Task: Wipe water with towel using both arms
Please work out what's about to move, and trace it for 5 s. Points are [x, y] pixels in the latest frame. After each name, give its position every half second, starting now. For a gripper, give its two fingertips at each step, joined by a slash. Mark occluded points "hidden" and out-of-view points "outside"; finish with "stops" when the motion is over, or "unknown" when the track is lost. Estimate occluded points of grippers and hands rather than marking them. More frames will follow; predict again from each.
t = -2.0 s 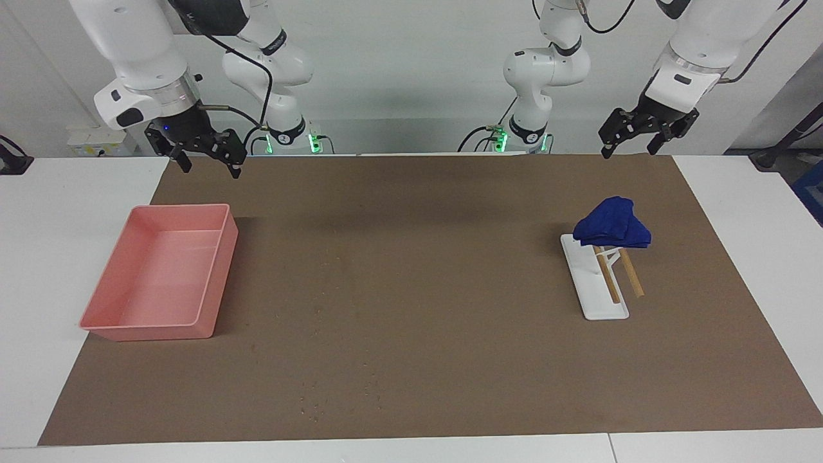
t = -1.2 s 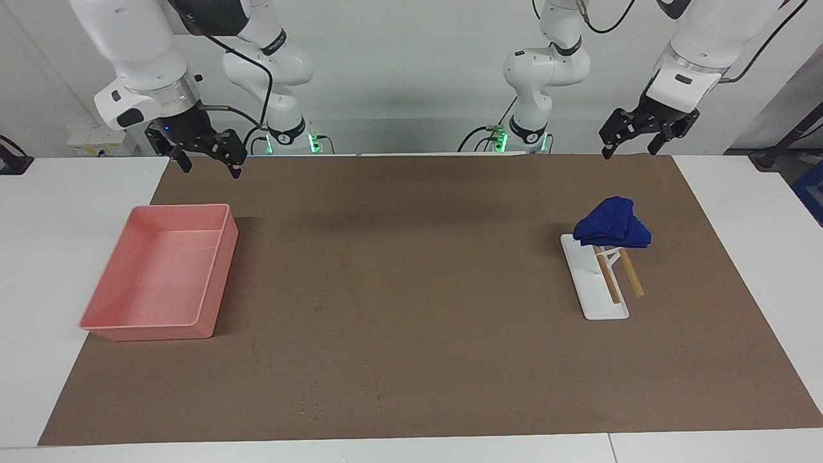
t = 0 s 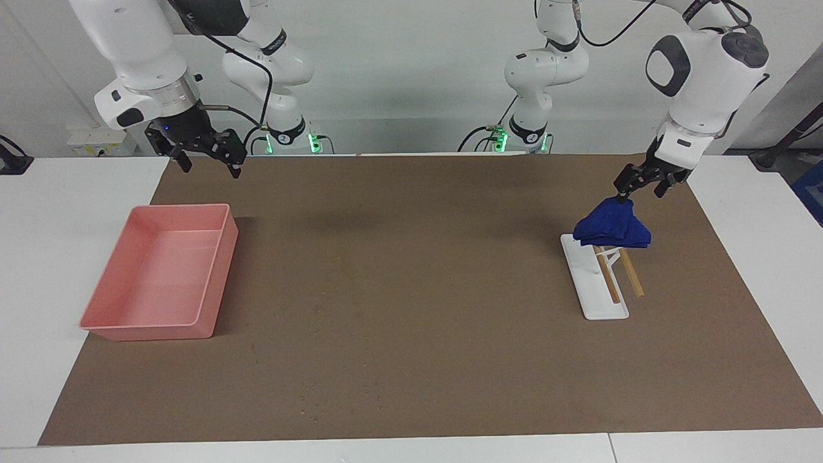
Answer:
blue towel: [612, 225] [612, 225] [612, 226] [612, 226] [588, 218] [546, 209] [496, 202] [446, 192] [394, 179] stops
robot's left gripper: [613, 207]/[647, 201] [609, 208]/[642, 202] [615, 210]/[625, 208] [620, 209]/[627, 207] [610, 199]/[614, 196] [542, 187]/[544, 183] [491, 179]/[490, 174] [427, 162]/[426, 157] [403, 156]/[401, 152] stops
robot's right gripper: [190, 169]/[236, 174] [190, 169]/[236, 174] [190, 169]/[235, 174] [189, 169]/[235, 174] [188, 169]/[234, 175] [232, 166]/[270, 177] [314, 159]/[334, 179] [361, 159]/[375, 181] [378, 160]/[393, 183] [380, 170]/[388, 182] [379, 178]/[382, 182]

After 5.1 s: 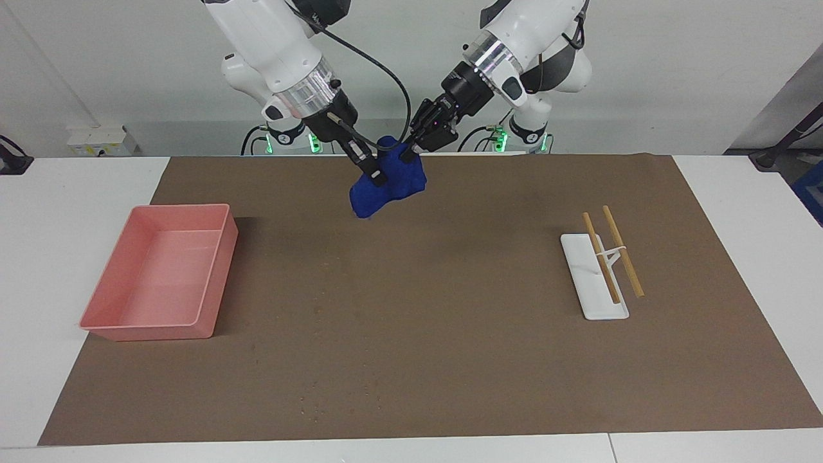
blue towel: [388, 179] [356, 215] [318, 280] [306, 323] [308, 321] [312, 311] [320, 292] [340, 245] [348, 220] [354, 219] [357, 244]
robot's left gripper: [404, 159]/[402, 155] [413, 161]/[405, 148] [467, 168]/[468, 148] [560, 180]/[571, 162] [593, 170]/[622, 154] [609, 167]/[641, 153] [636, 163]/[674, 155] [643, 162]/[688, 157] [640, 155]/[686, 152] [637, 156]/[682, 153] [633, 156]/[678, 153]
robot's right gripper: [378, 178]/[382, 182] [354, 210]/[357, 214] [305, 281]/[307, 285] [301, 327]/[302, 332] [301, 324]/[302, 329] [306, 303]/[308, 309] [324, 270]/[327, 275] [333, 240]/[336, 244] [343, 214]/[346, 218] [348, 211]/[352, 215] [351, 243]/[355, 246]

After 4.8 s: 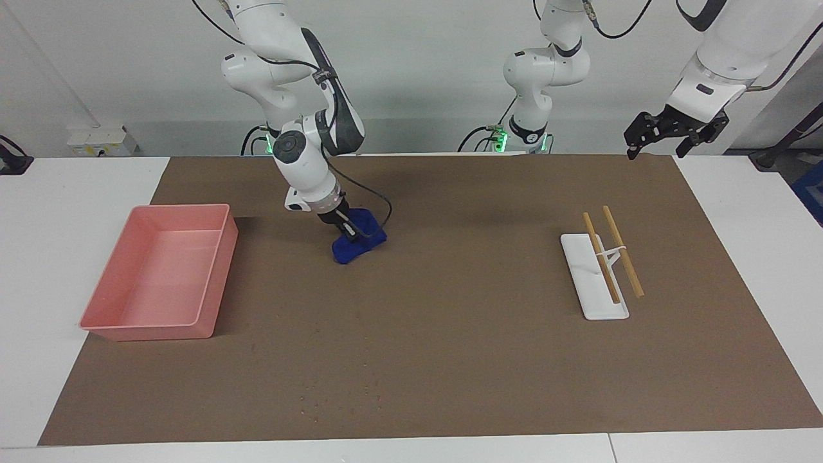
blue towel: [359, 237] [353, 261] [351, 273] [349, 307] [292, 293] [208, 253] [173, 236] [180, 237] stops
robot's left gripper: [633, 156]/[679, 153] [627, 156]/[672, 154] [626, 158]/[668, 155] [629, 160]/[671, 158] [616, 164]/[659, 163] stops
robot's right gripper: [351, 235]/[354, 239] [345, 261]/[348, 265] [349, 288]/[352, 292] [339, 314]/[342, 318] [275, 291]/[278, 296] [197, 240]/[200, 243] [164, 232]/[168, 234] [174, 233]/[179, 235] [165, 227]/[185, 237] [141, 212]/[173, 222] [162, 190]/[204, 195]

